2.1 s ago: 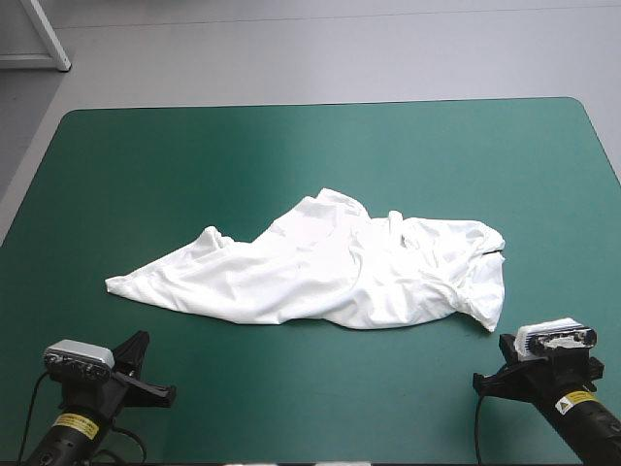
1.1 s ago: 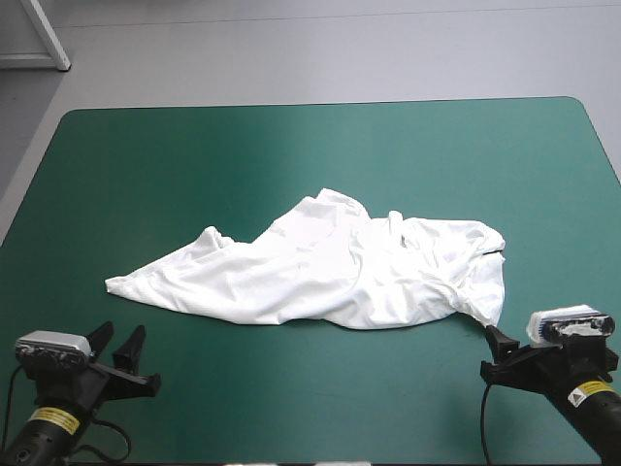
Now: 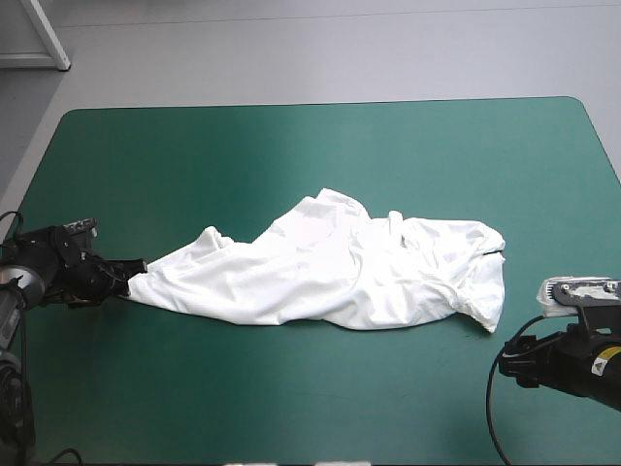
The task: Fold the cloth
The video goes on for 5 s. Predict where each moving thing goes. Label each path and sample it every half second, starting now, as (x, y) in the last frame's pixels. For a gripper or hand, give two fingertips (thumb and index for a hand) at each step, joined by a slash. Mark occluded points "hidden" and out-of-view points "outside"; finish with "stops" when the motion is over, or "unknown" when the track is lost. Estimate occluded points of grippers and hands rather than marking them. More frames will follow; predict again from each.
white t-shirt: (335, 271) (335, 271) (335, 271) (331, 257) (339, 222) (356, 188) (337, 223) (318, 247) (322, 251) stops
left gripper: (118, 273)/(124, 294) (123, 276)/(125, 283) (124, 275)/(126, 280) (106, 236)/(109, 241) (94, 211)/(97, 217) outside outside (61, 135)/(65, 141) (116, 156)/(119, 161) (140, 160)/(142, 168) (130, 156)/(131, 175)
right gripper: (514, 361)/(532, 337) (487, 331)/(493, 303) (477, 319)/(479, 298) (480, 271)/(481, 259) (482, 240)/(483, 233) outside outside (498, 119)/(500, 112) (457, 130)/(458, 124) (437, 129)/(439, 120) (447, 124)/(454, 101)

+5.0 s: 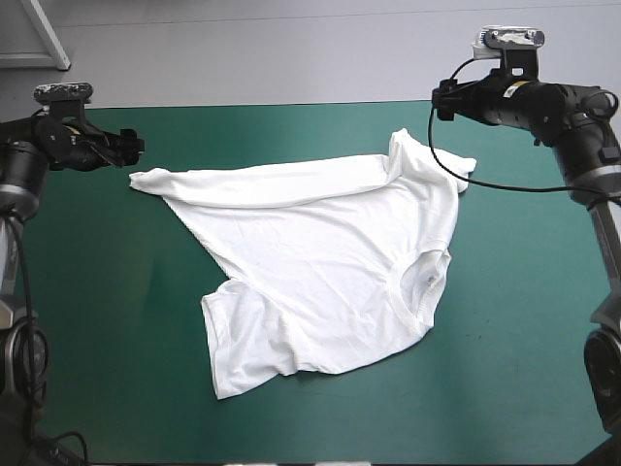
white t-shirt: (324, 252) (324, 252) (324, 252) (325, 252) (326, 251) (326, 251) (328, 249) (340, 206) (372, 153) (364, 136) (376, 195)
left gripper: (126, 144)/(127, 162) (166, 273)/(165, 301) (233, 373)/(218, 401) (241, 369)/(232, 385) (248, 366)/(245, 371) (249, 366)/(246, 370) (249, 356)/(246, 361) (228, 228)/(227, 234) (132, 72)/(133, 79) (6, 24)/(8, 32) (98, 50)/(100, 57)
right gripper: (445, 114)/(452, 91) (467, 216)/(470, 193) (465, 218)/(468, 194) (459, 220)/(462, 197) (453, 223)/(455, 201) (443, 231)/(444, 215) (451, 221)/(451, 216) (491, 161)/(492, 155) (563, 74)/(565, 66) outside outside

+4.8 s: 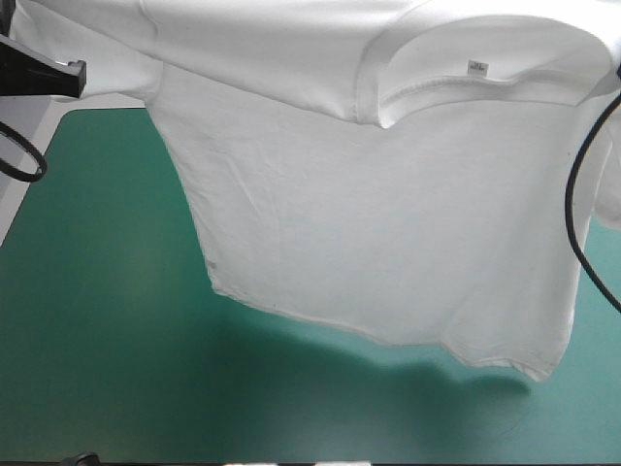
white t-shirt: (364, 160) (389, 233) (374, 236) (372, 242) (372, 243) (372, 243) (372, 243) (372, 243) (372, 243) (370, 241) (367, 205)
left gripper: (15, 21)/(17, 29) (188, 82)/(190, 88) (208, 91)/(210, 96) (235, 109)/(225, 131) (218, 185)/(206, 209) (229, 270)/(217, 294) (248, 290)/(236, 311) (262, 299)/(256, 310) (270, 304)/(267, 309) (263, 297)/(261, 302) (233, 218)/(231, 223)
right gripper: outside (539, 59)/(541, 52) (466, 96)/(467, 90) (438, 116)/(444, 99) (481, 214)/(485, 189) (498, 282)/(502, 255) (504, 298)/(507, 270) (508, 325)/(511, 298) (509, 336)/(511, 316) (504, 323)/(505, 313) (536, 243)/(538, 237)

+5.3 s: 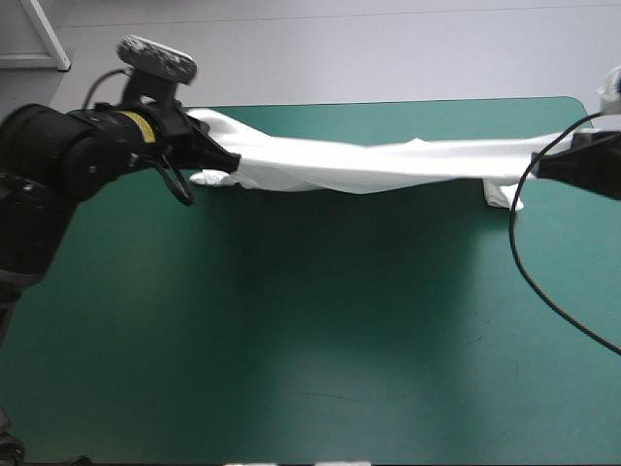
white t-shirt: (364, 162) (351, 155) (368, 193) (332, 51) (338, 134) (338, 183) (338, 232) (337, 271) (335, 286) stops
left gripper: (202, 128)/(202, 135) (29, 6)/(31, 14) (186, 0)/(190, 5) outside (224, 112)/(225, 118) (207, 213)/(206, 218) (190, 314)/(187, 319) (180, 388)/(173, 396) (189, 388)/(169, 408) (206, 303)/(188, 324) (222, 218)/(208, 237)
right gripper: (578, 155)/(580, 148) outside outside outside (459, 106)/(461, 100) (476, 217)/(477, 211) (492, 327)/(493, 321) (497, 407)/(499, 397) (475, 409)/(478, 381) (480, 382)/(483, 353) (486, 350)/(490, 321)

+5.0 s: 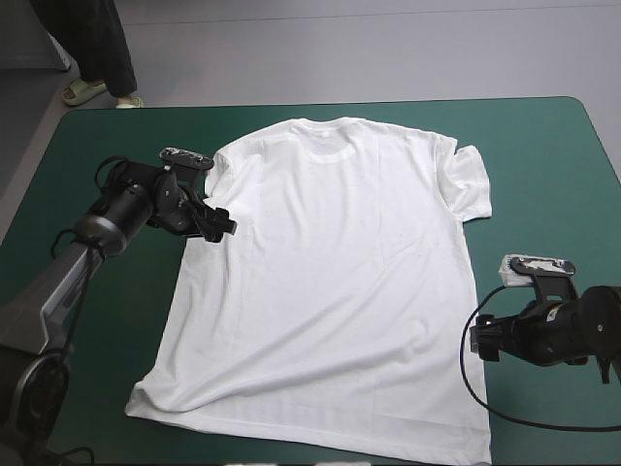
white t-shirt: (332, 289) (332, 289) (332, 289) (332, 289) (326, 288) (315, 242) (308, 147) (304, 131) (311, 121) (316, 141) (318, 190)
left gripper: (222, 217)/(208, 238) (221, 218)/(211, 233) (220, 219)/(215, 227) (219, 219)/(217, 224) (211, 205)/(209, 209) (169, 147)/(168, 153) (99, 62)/(100, 69) (125, 33)/(127, 40) (154, 41)/(155, 48) (170, 110)/(169, 116) (192, 211)/(188, 216)
right gripper: (487, 354)/(491, 325) (477, 308)/(480, 282) (466, 263)/(469, 239) (455, 237)/(457, 220) (452, 224)/(453, 218) (470, 166)/(472, 160) (509, 77)/(510, 70) (473, 44)/(475, 37) (453, 46)/(455, 40) (451, 113)/(453, 107) (447, 212)/(449, 206)
human hand: outside outside outside (26, 35)/(18, 39) (64, 30)/(56, 35) (78, 12)/(70, 16) outside (50, 23)/(46, 34) stops

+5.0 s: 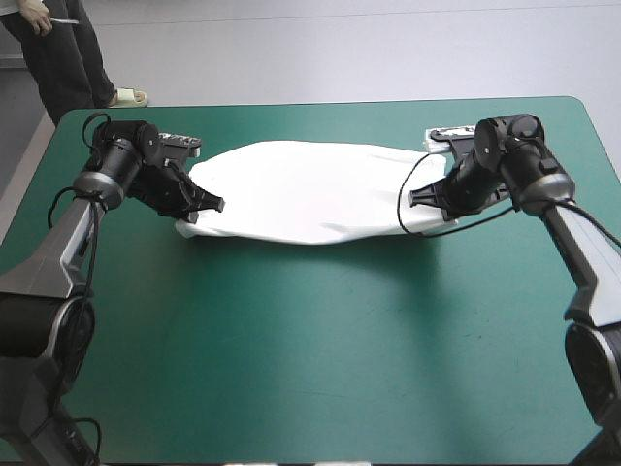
white t-shirt: (318, 192) (320, 259) (319, 269) (317, 278) stops
left gripper: (193, 217)/(189, 221) (172, 323)/(168, 328) (180, 299)/(169, 312) (187, 275)/(171, 296) (179, 271)/(165, 294) (170, 267)/(159, 292) (169, 265)/(159, 292) (171, 263)/(160, 289) (170, 263)/(160, 290) (168, 272)/(158, 298) (171, 340)/(161, 364)
right gripper: (447, 217)/(448, 212) (472, 324)/(474, 318) (470, 303)/(471, 287) (467, 282)/(468, 255) (474, 283)/(474, 262) (480, 284)/(480, 269) (468, 280)/(467, 276) (421, 275)/(420, 269) (405, 288)/(401, 271) (436, 296)/(431, 270) (449, 313)/(446, 284)

